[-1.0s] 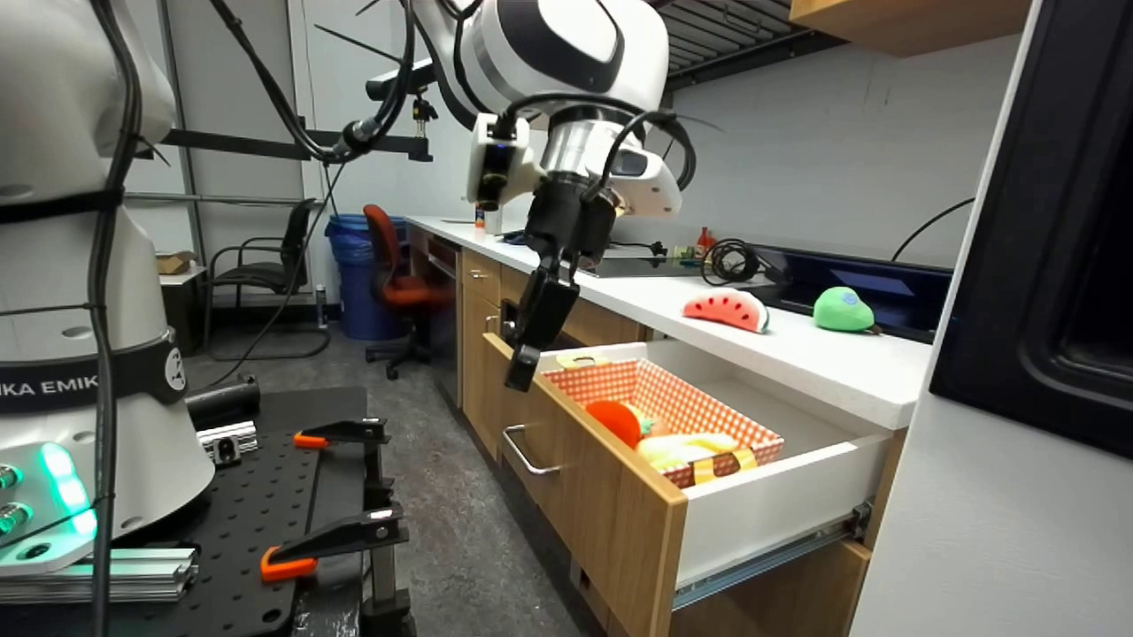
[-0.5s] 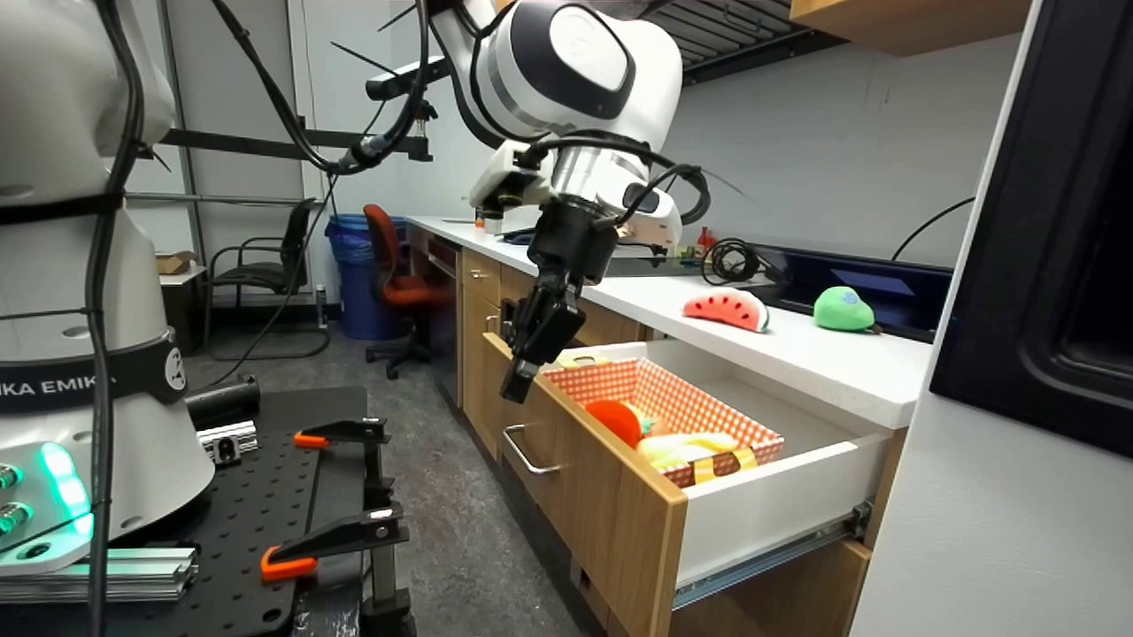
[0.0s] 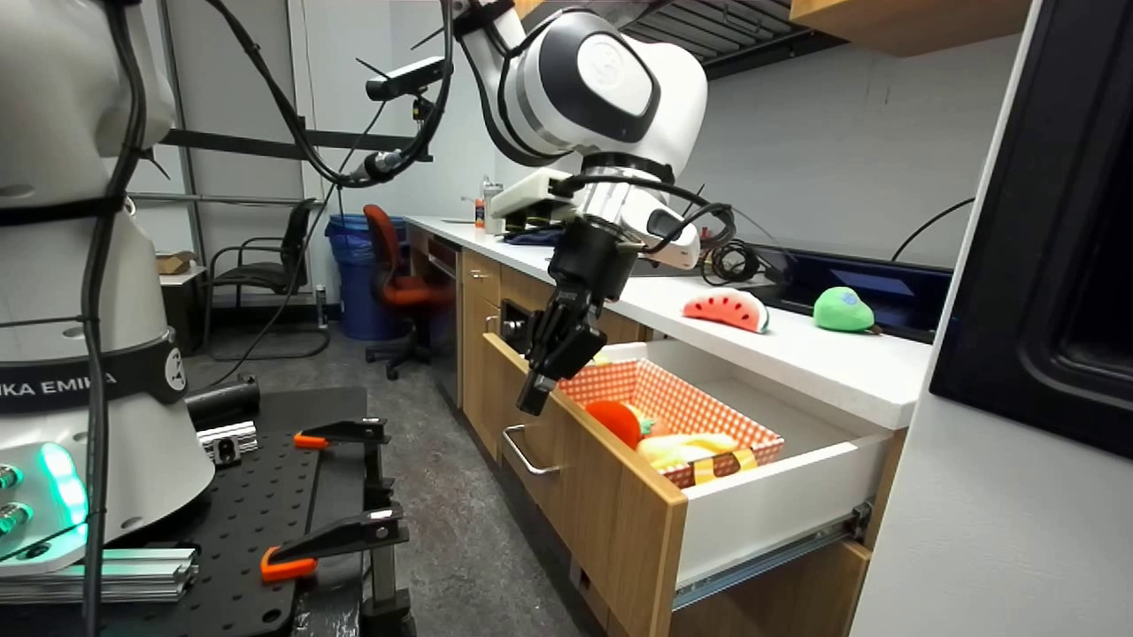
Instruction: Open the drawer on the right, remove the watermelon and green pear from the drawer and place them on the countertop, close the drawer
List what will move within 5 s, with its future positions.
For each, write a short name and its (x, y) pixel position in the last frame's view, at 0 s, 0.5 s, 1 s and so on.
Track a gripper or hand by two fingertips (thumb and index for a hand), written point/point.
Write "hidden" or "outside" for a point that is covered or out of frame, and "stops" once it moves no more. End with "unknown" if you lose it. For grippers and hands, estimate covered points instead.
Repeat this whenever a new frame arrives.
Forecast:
wooden drawer with metal handle: (659, 457) (659, 457) (659, 457) (667, 455) (684, 450) (705, 445) (727, 440) (746, 435) (760, 431) stops
human hand: outside outside outside outside (154, 225)/(175, 223) (166, 225)/(194, 224) (177, 222)/(211, 221) (182, 216)/(215, 215) (179, 210)/(213, 206) (170, 205)/(205, 198) outside
gripper: (529, 414)/(529, 413) (546, 430)/(545, 430) (562, 438)/(562, 437) (585, 436)/(585, 435) (611, 431)/(610, 431) (646, 424)/(645, 424) (679, 414)/(679, 414) (709, 402)/(708, 401) (727, 388)/(727, 387) (739, 378)/(738, 378) (743, 359)/(743, 359)

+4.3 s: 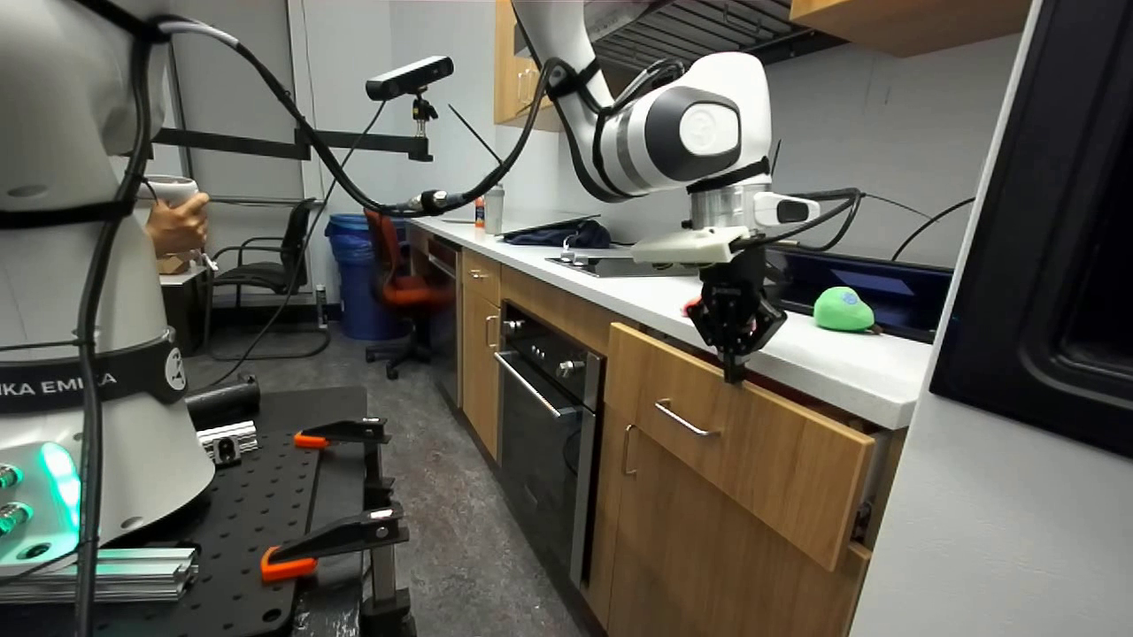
gripper: (735, 382)/(734, 381) (746, 366)/(745, 366) (728, 344)/(728, 344) (679, 330)/(678, 330) (639, 310)/(638, 310) (629, 293)/(613, 291) (619, 278)/(580, 275) (623, 258)/(579, 257) (625, 251)/(580, 252) stops

